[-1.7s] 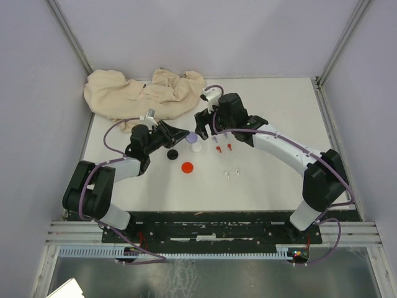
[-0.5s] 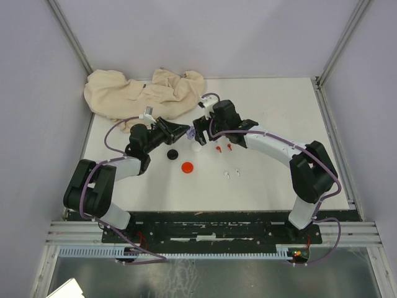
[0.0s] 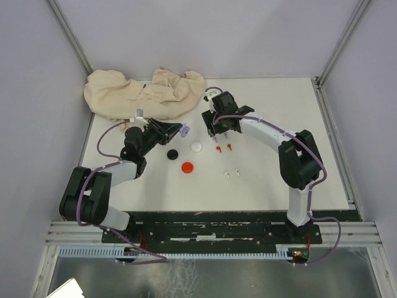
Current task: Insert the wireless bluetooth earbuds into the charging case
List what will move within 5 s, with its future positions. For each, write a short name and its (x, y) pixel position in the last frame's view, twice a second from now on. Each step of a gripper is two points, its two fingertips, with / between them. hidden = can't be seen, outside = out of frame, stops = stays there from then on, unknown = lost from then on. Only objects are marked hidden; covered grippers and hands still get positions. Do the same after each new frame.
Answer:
purple charging case: (185, 130) (184, 131) (184, 131) (183, 131) (183, 131) (187, 134) (191, 134) stops
purple earbud: (215, 139) (215, 139) (215, 139) (217, 140) (218, 141) hidden hidden hidden hidden (192, 130) hidden
robot's left gripper: (180, 126)/(181, 124) (180, 127)/(180, 125) (179, 127)/(180, 125) (179, 127)/(179, 125) (179, 128)/(180, 126) (185, 131)/(185, 129) (188, 130)/(188, 128) stops
robot's right gripper: (209, 133)/(221, 128) (209, 138)/(218, 134) (212, 138)/(218, 136) (214, 137)/(217, 136) (214, 133)/(216, 132) (202, 126)/(204, 125) (191, 128)/(192, 126) (190, 130)/(192, 128) (191, 132)/(192, 130) (191, 135)/(194, 131) (193, 130)/(199, 121)

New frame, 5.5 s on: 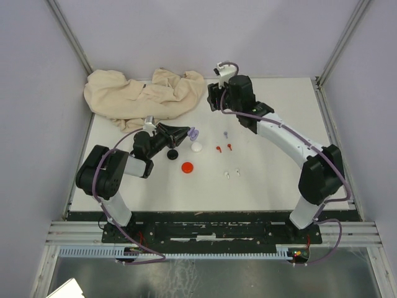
purple charging case: (194, 133) (195, 135) (196, 136) (196, 136) (196, 136) (196, 136) (196, 136) (197, 135) (202, 134) stops
robot's left gripper: (190, 130)/(189, 128) (192, 133)/(191, 131) (193, 133)/(193, 131) (193, 132)/(193, 130) (193, 132)/(193, 130) (193, 132)/(193, 130) (193, 132)/(193, 130) (194, 132)/(194, 129) (200, 130)/(200, 128) stops
robot's right gripper: (208, 99)/(220, 94) (220, 131)/(231, 127) (221, 133)/(231, 130) (222, 132)/(230, 129) (223, 132)/(229, 131) (223, 133)/(228, 132) (224, 133)/(228, 132) (226, 128)/(226, 128) (217, 117)/(217, 117) (206, 119)/(206, 119) (205, 125)/(205, 125)

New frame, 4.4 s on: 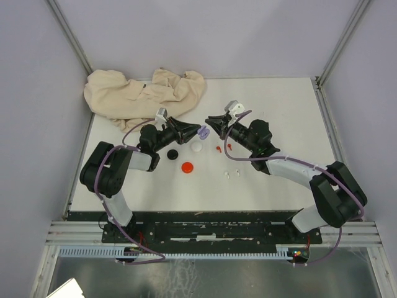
robot's left gripper: (201, 128)/(201, 126) (201, 127)/(201, 125) (201, 127)/(201, 125) (201, 127)/(201, 125) (201, 127)/(201, 125) (201, 127)/(201, 125) (200, 126)/(200, 124) (196, 122)/(195, 119) (200, 123)/(199, 121) stops
robot's right gripper: (207, 119)/(207, 119) (205, 124)/(205, 124) (205, 127)/(205, 127) (205, 128)/(205, 128) (204, 130)/(207, 126) (206, 126)/(211, 121) (218, 120)/(226, 116) (211, 138)/(225, 129) (201, 140)/(215, 131) (202, 133)/(216, 125) (204, 132)/(219, 124)

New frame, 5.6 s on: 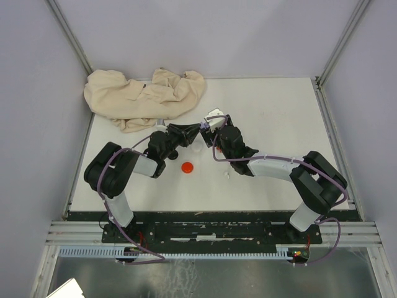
purple charging case: (204, 126) (204, 127) (207, 141) (207, 142) (207, 142) (207, 141) (207, 141) (206, 141) (205, 140) (205, 140) hidden
robot's left gripper: (200, 127)/(200, 124) (201, 128)/(201, 126) (202, 127)/(202, 127) (201, 126)/(201, 126) (199, 127)/(199, 127) (199, 128)/(199, 128) (198, 128)/(198, 128) (196, 127)/(196, 127) (196, 128)/(196, 127) (193, 128)/(193, 126) (192, 128)/(192, 125)
robot's right gripper: (206, 131)/(221, 122) (206, 134)/(216, 127) (207, 133)/(214, 128) (207, 132)/(218, 125) (207, 135)/(219, 129) (212, 143)/(224, 138) (211, 139)/(223, 134) (212, 141)/(224, 135) (209, 140)/(221, 134) (205, 142)/(217, 136) (203, 143)/(215, 136)

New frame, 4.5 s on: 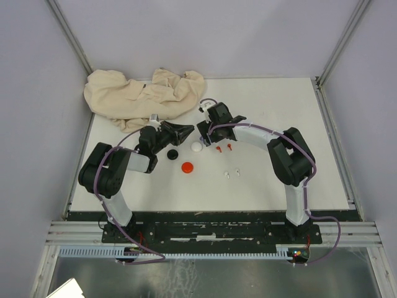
purple charging case: (205, 140) hidden hidden hidden hidden (200, 128) (198, 130) (197, 131) (196, 132) (195, 133) hidden
robot's right gripper: (205, 142)/(217, 135) (203, 143)/(215, 136) (203, 143)/(214, 136) (204, 142)/(213, 136) (206, 138)/(214, 132) (200, 132)/(208, 125) (196, 136)/(203, 129) (195, 138)/(202, 130) (195, 138)/(202, 131) (196, 140)/(202, 133) (196, 144)/(203, 137)

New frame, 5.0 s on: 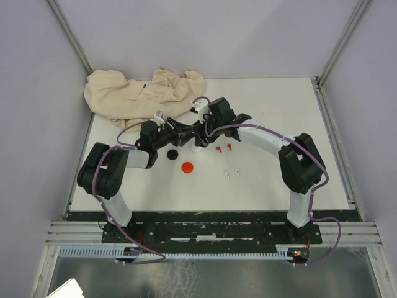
robot's left gripper: (195, 134)/(197, 128) (181, 133)/(182, 127) (162, 130)/(164, 123) (162, 134)/(163, 127) (162, 134)/(163, 127) (162, 134)/(163, 127) (164, 137)/(165, 130) (166, 138)/(167, 131) (166, 138)/(168, 131) (172, 137)/(175, 129) (185, 136)/(188, 129)
robot's right gripper: (196, 144)/(203, 137) (196, 139)/(204, 133) (188, 139)/(196, 133) (183, 139)/(190, 133) (181, 140)/(191, 132) (187, 142)/(198, 132) (191, 147)/(202, 138) (193, 151)/(203, 142) (194, 152)/(200, 145) (198, 152)/(205, 146) (192, 142)/(198, 135)

